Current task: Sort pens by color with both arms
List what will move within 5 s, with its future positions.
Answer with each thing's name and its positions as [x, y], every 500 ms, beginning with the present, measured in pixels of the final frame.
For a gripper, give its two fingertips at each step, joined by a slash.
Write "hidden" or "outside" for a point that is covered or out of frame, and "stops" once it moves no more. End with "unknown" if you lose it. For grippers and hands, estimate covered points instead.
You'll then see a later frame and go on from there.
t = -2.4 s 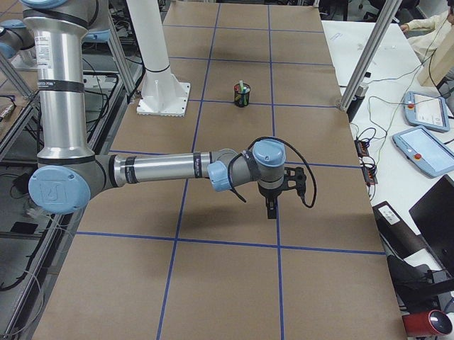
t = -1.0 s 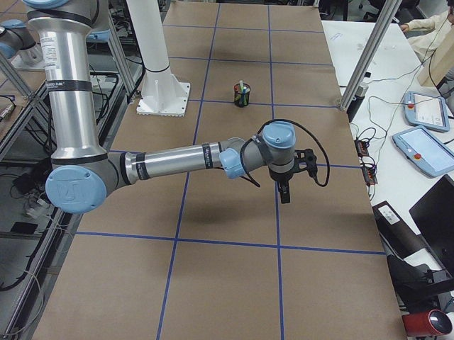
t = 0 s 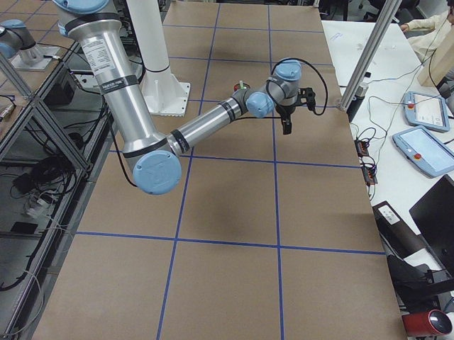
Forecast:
robot's right gripper: [282, 118]/[286, 136] [275, 94]/[276, 110] [266, 83]/[265, 97] [253, 77]/[252, 90] [251, 74]/[249, 86] [250, 77]/[249, 88] [247, 80]/[247, 91] [244, 82]/[245, 92] [246, 86]/[248, 95] stops

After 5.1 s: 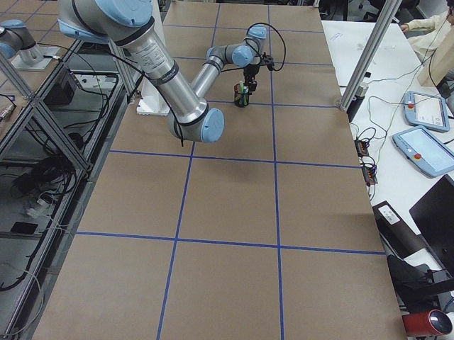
blue pen: [243, 95] [243, 95] [243, 95] [243, 95] [243, 95] [243, 95] [243, 95] [244, 94] [246, 90] [249, 87] [252, 83]
robot's right gripper: [246, 86]/[249, 95] [245, 86]/[249, 94] [245, 87]/[249, 93] [245, 89]/[248, 94] [244, 89]/[246, 94] [243, 88]/[246, 92] [243, 88]/[245, 92] [244, 89]/[245, 91] [242, 87]/[243, 89] [245, 81]/[246, 84] [254, 76]/[256, 79]

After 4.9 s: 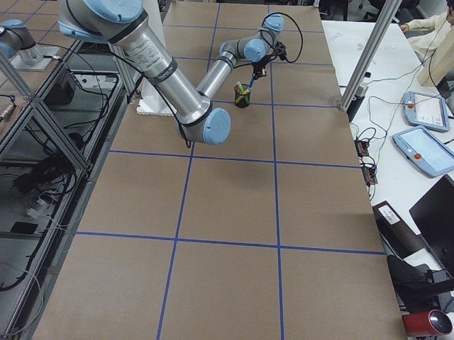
blue pen: [251, 84] [259, 80] [272, 82] [288, 88] [291, 95] [292, 103] [293, 110] [289, 116] [283, 120] [279, 123] [279, 123]
robot's right gripper: [254, 77]/[255, 80] [260, 71]/[261, 74] [273, 76]/[274, 78] [287, 81]/[288, 84] [291, 86]/[291, 89] [292, 98]/[292, 101] [292, 104]/[292, 106] [290, 104]/[290, 109] [287, 97]/[289, 108] [285, 97]/[289, 110] [280, 102]/[285, 115]

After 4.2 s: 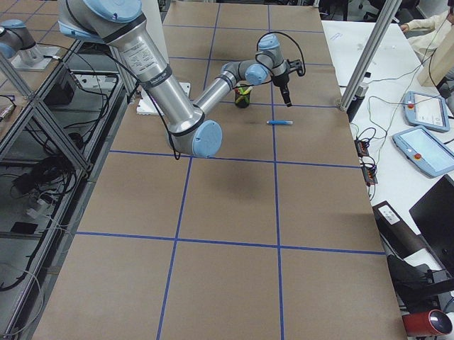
robot's left gripper: outside outside outside [250, 20]/[258, 24] [255, 34]/[264, 41] [259, 52]/[268, 60] [247, 67]/[254, 78] [240, 76]/[247, 87] [240, 81]/[246, 92] [238, 82]/[245, 93] [234, 86]/[239, 95]
robot's right gripper: [287, 95]/[289, 107] [282, 101]/[287, 113] [279, 101]/[283, 115] stops

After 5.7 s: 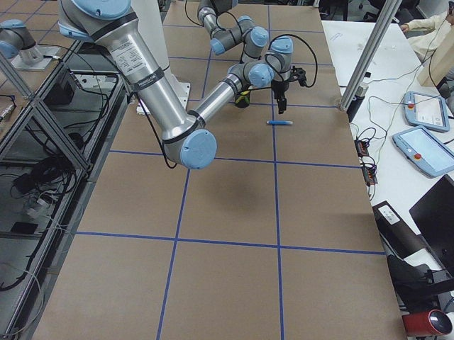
robot's left gripper: [234, 87]/[238, 94] [234, 87]/[238, 93] [234, 86]/[237, 92] [234, 86]/[236, 90] [234, 86]/[235, 89] [234, 86]/[235, 88] [230, 79]/[232, 81] [228, 73]/[230, 75] [235, 66]/[236, 68] [254, 69]/[255, 71] [270, 77]/[270, 78]

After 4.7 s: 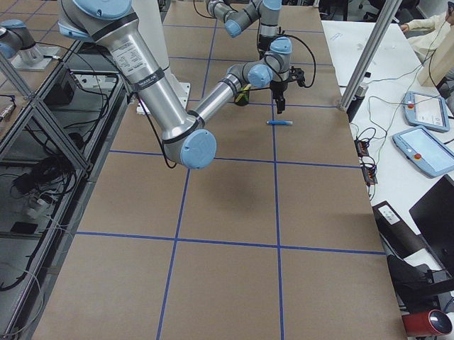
white marker with red cap: hidden hidden [289, 96] [284, 104] [277, 115] stops
robot's left gripper: [260, 74]/[261, 75] [273, 79]/[274, 81] [280, 87]/[281, 88] [279, 92]/[280, 94] [277, 92]/[278, 96] [279, 84]/[280, 88] [277, 66]/[277, 70] [275, 56]/[274, 60] [276, 51]/[276, 55] [276, 47]/[275, 51] [273, 43]/[273, 47]
robot's right gripper: [275, 100]/[279, 113] [275, 100]/[279, 114] [274, 99]/[278, 113] [274, 98]/[278, 112] [275, 98]/[279, 112] [276, 94]/[279, 108] [273, 83]/[274, 97] [266, 76]/[262, 89] [257, 75]/[247, 86] [249, 72]/[238, 80] [247, 73]/[236, 80]

